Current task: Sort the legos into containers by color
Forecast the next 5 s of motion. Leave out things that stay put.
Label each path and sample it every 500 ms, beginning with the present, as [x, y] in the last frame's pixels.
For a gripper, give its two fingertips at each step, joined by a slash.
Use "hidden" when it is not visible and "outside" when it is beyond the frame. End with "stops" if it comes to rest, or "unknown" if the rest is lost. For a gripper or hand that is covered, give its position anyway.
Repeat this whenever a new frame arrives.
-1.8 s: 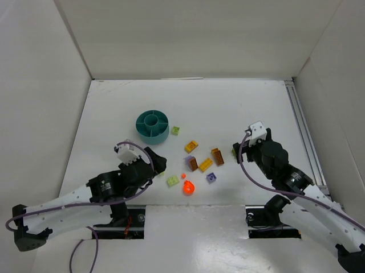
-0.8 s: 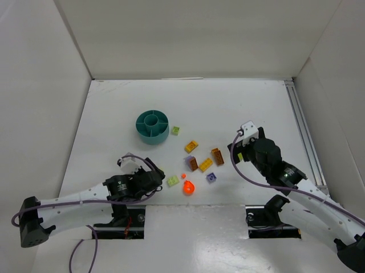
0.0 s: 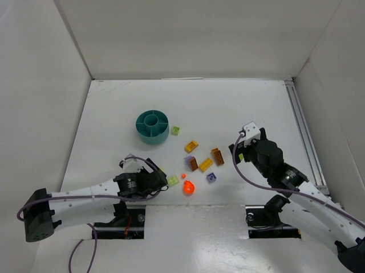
small lime green brick: [163, 171] [164, 169] hidden hidden hidden [148, 134] [147, 133] hidden hidden [145, 133] [145, 133]
robot's left gripper: [146, 185]/[161, 172] [151, 170]/[162, 162] [159, 169]/[163, 167] [149, 135]/[152, 132] [140, 127]/[143, 125] [140, 125]/[145, 123] [135, 131]/[151, 121] [129, 138]/[146, 126] [130, 146]/[147, 135] [130, 146]/[147, 135] [125, 150]/[141, 136]
robot's right gripper: [231, 147]/[250, 136] [231, 147]/[250, 137] [232, 146]/[251, 136] [233, 145]/[253, 136] [234, 146]/[253, 136] [231, 147]/[250, 137] [220, 155]/[235, 140] [183, 178]/[183, 158] [175, 187]/[170, 170] [170, 184]/[168, 178] [157, 155]/[157, 147]

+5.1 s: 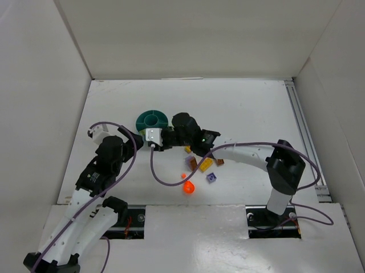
robot's left gripper: [124, 150]/[140, 137] [121, 148]/[136, 134] [118, 149]/[134, 135] [118, 149]/[134, 135] [118, 149]/[135, 135] [146, 137]/[166, 130] [179, 130]/[197, 131] [171, 124]/[188, 124] [171, 127]/[185, 127] [176, 128]/[181, 128] [171, 115]/[177, 115]
robot's right gripper: [149, 144]/[149, 136] [138, 133]/[137, 125] [138, 135]/[136, 128] [141, 136]/[138, 126] [143, 136]/[139, 122] [212, 104]/[225, 90] [244, 116]/[263, 107] [240, 125]/[256, 117] [241, 125]/[257, 117] stops

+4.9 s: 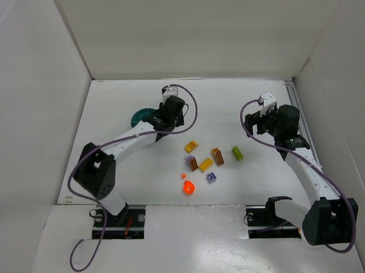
square lime green brick: hidden [144, 131] [141, 131] [140, 131] [139, 130] [139, 130] [138, 127] [137, 126] [137, 126] hidden hidden
long lime green brick: [237, 153] [237, 153] [237, 153] [237, 153] [237, 153] [237, 153] [237, 153] [237, 153] hidden [220, 144] [212, 144]
robot's left gripper: [173, 118]/[179, 117] [136, 122]/[142, 120] [128, 123]/[133, 119] [132, 122]/[136, 119] [130, 124]/[139, 118] [126, 123]/[143, 113] [142, 149]/[158, 142] [142, 152]/[158, 144] [141, 148]/[157, 140] [147, 144]/[162, 138] [175, 138]/[187, 138]
robot's right gripper: [242, 123]/[258, 115] [243, 123]/[260, 114] [243, 123]/[260, 114] [244, 124]/[261, 115] [244, 124]/[261, 115] [224, 136]/[239, 123] [234, 148]/[249, 140] [230, 153]/[242, 146] [232, 159]/[242, 153] [232, 154]/[236, 152] [203, 152]/[205, 147]

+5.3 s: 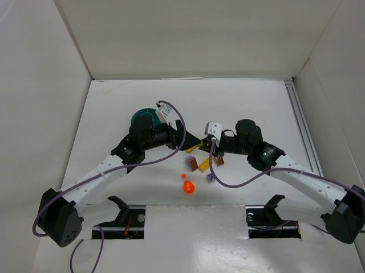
long lime green brick: [201, 144] [199, 143] [190, 137] [146, 124] [140, 126] [140, 126] [142, 125] [143, 126] hidden hidden [144, 125]
robot's left gripper: [189, 137]/[200, 140] [196, 138]/[199, 139] [186, 131]/[191, 131] [135, 123]/[140, 121] [131, 121]/[137, 118] [132, 122]/[137, 120] [136, 125]/[141, 122] [135, 126]/[143, 122] [127, 120]/[145, 112] [136, 120]/[154, 114] [147, 137]/[165, 132]
robot's right gripper: [198, 147]/[199, 142] [197, 147]/[199, 141] [194, 148]/[199, 131] [213, 137]/[225, 120] [221, 139]/[233, 124] [223, 140]/[235, 125] [223, 139]/[236, 125] [224, 139]/[237, 124] [225, 139]/[237, 124] [218, 154]/[230, 142] [212, 158]/[224, 151]

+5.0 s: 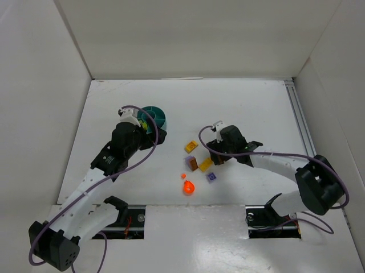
brown brick: [218, 158] [218, 156] [206, 146] [176, 101] [142, 103] [143, 105] hidden hidden hidden hidden hidden
robot's left gripper: [147, 137]/[165, 132] [146, 139]/[164, 134] [155, 139]/[171, 137] [137, 146]/[152, 135] [133, 153]/[148, 139] [129, 152]/[144, 139] [129, 153]/[144, 139] [129, 151]/[145, 139] [135, 147]/[152, 137] [137, 146]/[154, 136] [149, 144]/[165, 139]
robot's right gripper: [211, 158]/[224, 150] [214, 154]/[220, 151] [203, 149]/[206, 143] [169, 102]/[173, 96] [139, 106]/[142, 100] [140, 109]/[143, 103] [142, 115]/[145, 106] [149, 117]/[155, 104] [186, 161]/[194, 148] [190, 166]/[195, 160] [189, 164]/[193, 158]

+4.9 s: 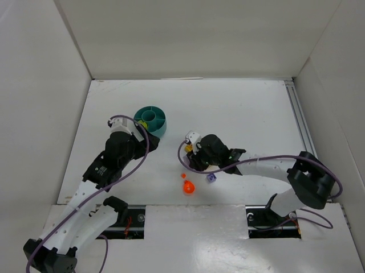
brown brick: [193, 163] [197, 161] [197, 166] [195, 164] [198, 159] [208, 148] [193, 123] hidden hidden hidden [150, 119]
light purple brick: [188, 160] [191, 161] [191, 167] [190, 165] [187, 161] [180, 153] [153, 143] [138, 151] [136, 152] [136, 152] [148, 145]
robot's left gripper: [141, 146]/[158, 138] [178, 150]/[185, 161] [184, 153]/[186, 170] [192, 160]/[193, 168] [192, 159]/[192, 165] [183, 152]/[186, 156] [142, 144]/[147, 141] [128, 152]/[133, 148] [129, 153]/[133, 148] [129, 152]/[134, 148] [143, 145]/[148, 143]
robot's right gripper: [189, 165]/[193, 160] [193, 163]/[194, 155] [195, 174]/[194, 166] [192, 173]/[191, 165] [193, 168]/[192, 161] [207, 154]/[209, 146] [181, 119]/[184, 112] [149, 112]/[152, 106] [146, 114]/[148, 108] [143, 119]/[148, 108] [158, 124]/[163, 111]

